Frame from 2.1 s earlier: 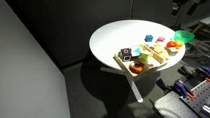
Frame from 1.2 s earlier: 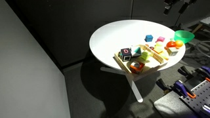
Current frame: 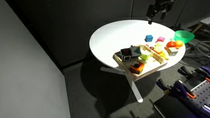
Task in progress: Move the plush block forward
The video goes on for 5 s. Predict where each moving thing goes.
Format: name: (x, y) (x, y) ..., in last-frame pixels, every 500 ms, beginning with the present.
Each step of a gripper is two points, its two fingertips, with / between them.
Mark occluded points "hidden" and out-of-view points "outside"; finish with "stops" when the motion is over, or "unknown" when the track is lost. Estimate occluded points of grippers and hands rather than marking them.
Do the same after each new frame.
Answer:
plush block with teal triangle: (136, 52) (136, 52) (136, 52) (136, 52) (136, 52) (136, 52) (136, 52) (136, 52) (136, 50) (140, 44) (146, 39)
gripper: (162, 20)/(151, 24) (161, 21)/(150, 25) (153, 29)/(143, 33) (147, 37)/(138, 41) (144, 42)/(135, 46) (141, 46)/(132, 50) (139, 46)/(131, 50) (137, 47)/(134, 49) (137, 46)/(137, 46) (140, 39)/(139, 39) (147, 34)/(147, 34)

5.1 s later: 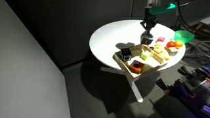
plush block with teal triangle: (147, 39) (150, 40) (154, 41) (156, 42) (152, 42) (151, 40) stops
gripper: (148, 33)/(148, 34) (156, 33)/(155, 33) (161, 34)/(160, 34) (165, 35)/(156, 36) (166, 32)/(154, 33) (165, 31)/(154, 32) (162, 32)/(151, 33) (159, 33)/(149, 34) (156, 36)/(147, 37) (154, 38)/(147, 39) (152, 38)/(148, 39)

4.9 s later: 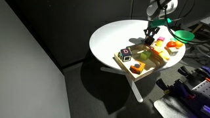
plush block with teal triangle: (150, 41) (149, 39) (149, 34) (146, 38) (144, 41) (144, 46) (145, 50) (145, 58) (143, 61) stops
gripper: (152, 38)/(148, 39) (151, 37)/(150, 37) (150, 31)/(149, 31) (147, 31)/(146, 31) (146, 38)/(145, 38) (146, 42)/(145, 43) (147, 47)/(145, 47) (149, 47)/(144, 50) (153, 40)/(143, 45) (160, 37)/(149, 42) (166, 32)/(154, 38)

